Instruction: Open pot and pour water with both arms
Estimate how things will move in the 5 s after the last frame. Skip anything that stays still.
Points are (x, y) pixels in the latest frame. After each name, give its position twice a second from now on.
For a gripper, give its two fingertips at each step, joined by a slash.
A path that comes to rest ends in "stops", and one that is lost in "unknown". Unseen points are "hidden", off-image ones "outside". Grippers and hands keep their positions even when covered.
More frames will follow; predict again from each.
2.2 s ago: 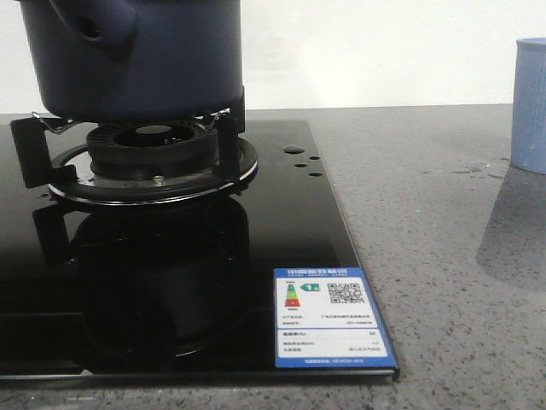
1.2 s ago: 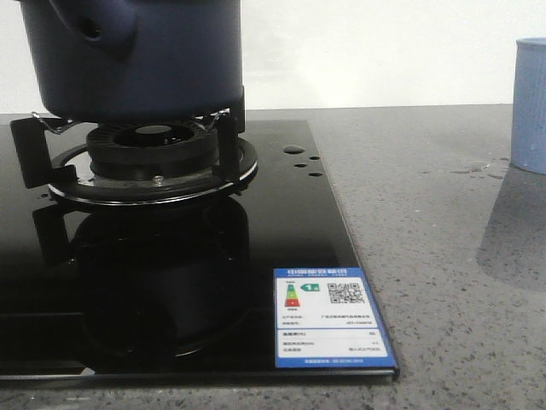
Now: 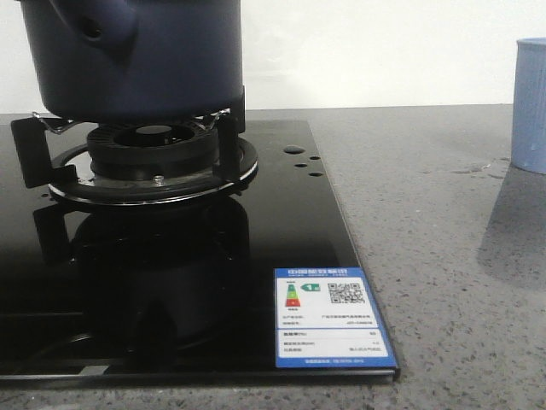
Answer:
light blue ribbed cup: (531, 107) (531, 107) (531, 107) (531, 107) (531, 106) (529, 105) (525, 104) (495, 69) (439, 16) (352, 3) hidden
right gripper: outside outside (541, 109)/(544, 99) (527, 122)/(544, 108) (516, 115)/(544, 102) (508, 107)/(537, 97) (501, 107)/(530, 98) (465, 68)/(492, 61) (418, 14)/(444, 9) outside outside

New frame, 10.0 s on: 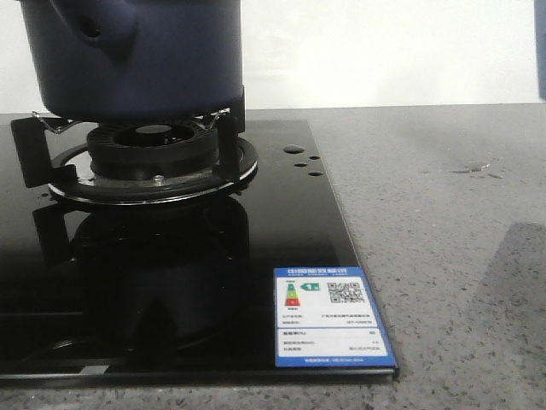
light blue ribbed cup: (542, 41) (533, 91) (533, 103) stops
right gripper: outside (531, 101)/(544, 93) (531, 112)/(544, 102) (526, 114)/(544, 102) outside outside outside outside outside outside outside

